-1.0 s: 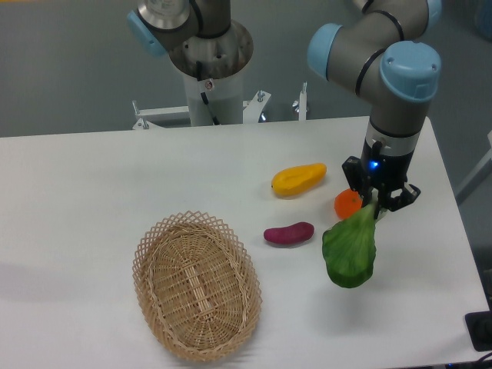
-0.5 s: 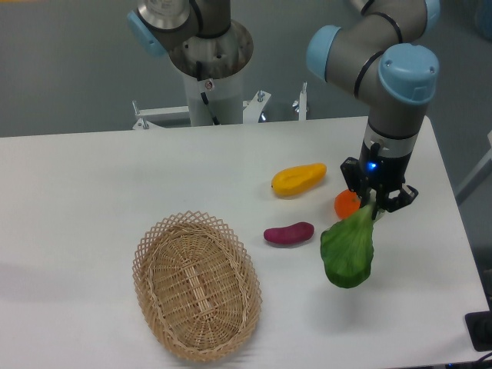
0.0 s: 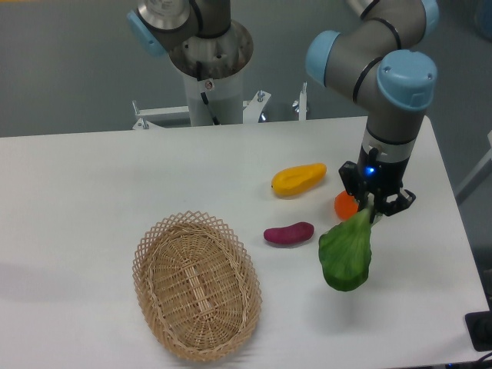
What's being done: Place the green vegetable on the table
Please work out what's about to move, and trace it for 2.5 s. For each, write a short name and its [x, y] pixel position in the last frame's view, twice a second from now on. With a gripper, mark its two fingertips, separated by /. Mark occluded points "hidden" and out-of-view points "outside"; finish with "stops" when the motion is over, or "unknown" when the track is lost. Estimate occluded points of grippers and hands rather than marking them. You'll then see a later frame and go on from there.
green leafy vegetable: [347, 250] [341, 275] [332, 284] [323, 294] [327, 294] [330, 294]
gripper: [373, 217]/[361, 210] [366, 243]/[356, 237] [356, 265]/[347, 258] [357, 267]/[332, 250] [367, 263]/[330, 242] [403, 266]/[355, 252]

